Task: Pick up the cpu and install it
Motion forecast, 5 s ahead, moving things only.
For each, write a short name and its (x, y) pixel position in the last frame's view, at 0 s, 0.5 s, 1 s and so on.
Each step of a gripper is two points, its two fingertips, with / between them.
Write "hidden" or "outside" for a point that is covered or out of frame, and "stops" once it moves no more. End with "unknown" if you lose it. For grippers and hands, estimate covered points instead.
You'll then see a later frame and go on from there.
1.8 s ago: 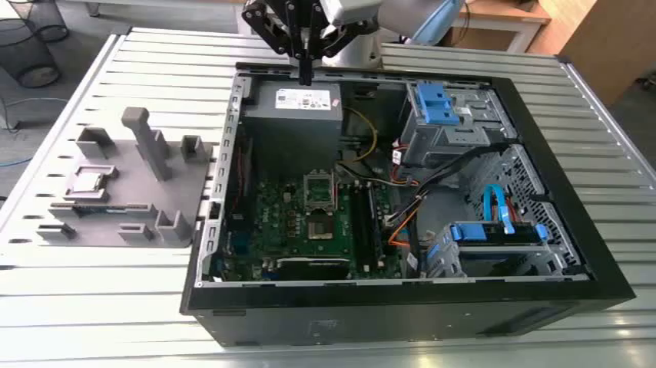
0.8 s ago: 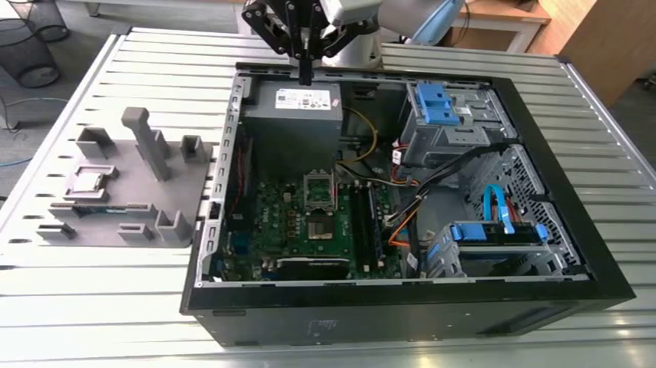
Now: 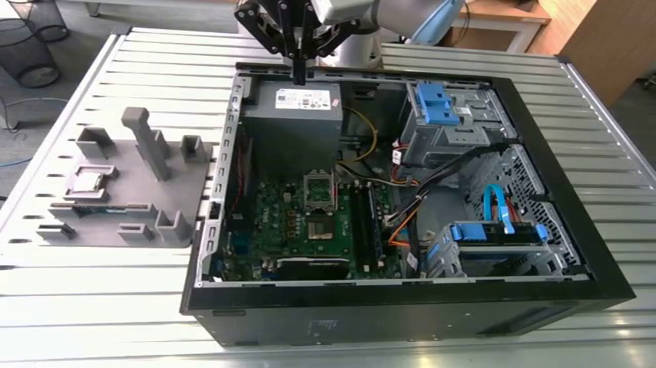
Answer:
gripper: (302, 84)/(301, 84) (298, 84)/(297, 84) (294, 84)/(293, 84) (288, 84)/(287, 84) (280, 84)/(280, 84) (272, 84)/(272, 84) (264, 84)/(264, 84) (256, 84)/(255, 84) (248, 84)/(247, 84) (240, 84)/(239, 84) (231, 84)/(231, 84)

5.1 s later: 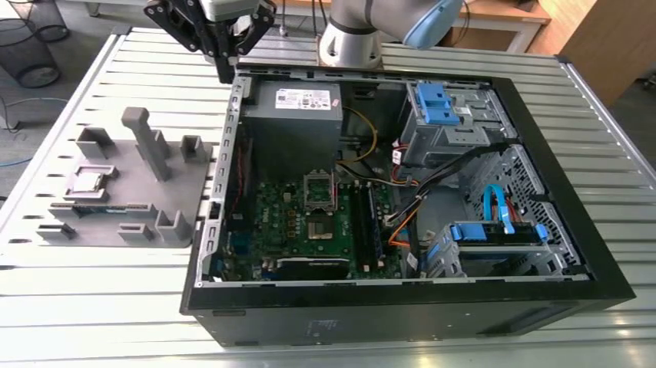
gripper: (230, 84)/(229, 84) (221, 84)/(221, 84) (213, 84)/(212, 84) (205, 84)/(204, 84) (197, 84)/(196, 84) (189, 84)/(188, 84) (180, 84)/(180, 84) (172, 84)/(172, 84) (162, 84)/(161, 84) (153, 84)/(153, 84) (144, 84)/(144, 84)

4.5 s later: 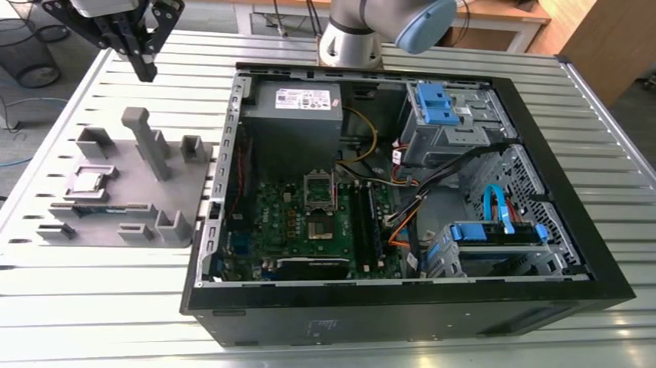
gripper: (153, 84)/(153, 84) (144, 84)/(144, 84) (136, 84)/(135, 84) (128, 84)/(127, 84) (119, 84)/(119, 84) (112, 84)/(111, 84) (104, 84)/(104, 84) (98, 85)/(98, 85) (92, 85)/(92, 85) (87, 85)/(86, 85) (86, 85)/(86, 85)

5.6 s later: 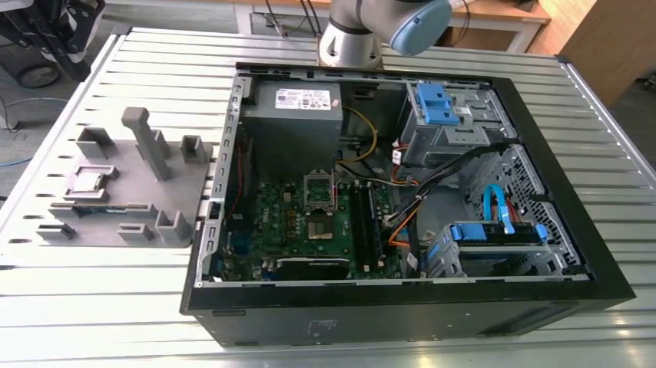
gripper: (86, 85)/(85, 85) (84, 87)/(83, 87) (82, 89)/(81, 89) (80, 91)/(79, 91) (80, 94)/(79, 94) (80, 98)/(79, 98) (79, 101)/(79, 101) (78, 104)/(77, 104) (76, 108)/(76, 107) (76, 111)/(75, 111) (75, 114)/(74, 114)

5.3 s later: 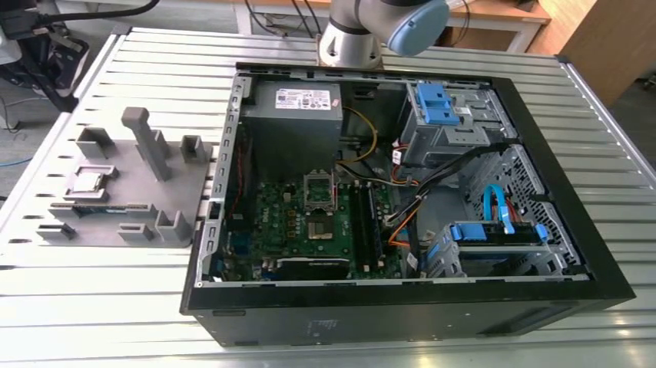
gripper: (75, 116)/(74, 115) (74, 118)/(74, 118) (74, 121)/(73, 121) (73, 124)/(73, 124) (73, 127)/(73, 127) (73, 130)/(72, 130) (72, 132)/(71, 132) (71, 135)/(70, 135) (70, 137)/(70, 137) stops

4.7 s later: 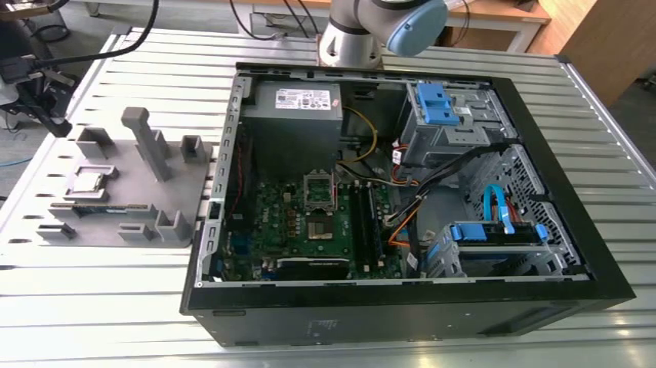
gripper: (70, 140)/(70, 140) (70, 143)/(70, 143) (70, 145)/(70, 145) (70, 147)/(70, 147) (71, 150)/(71, 150) (72, 152)/(72, 152) (73, 155)/(72, 155) (74, 157)/(73, 157) (75, 161)/(74, 161) (76, 164)/(76, 164) (78, 167)/(78, 167)

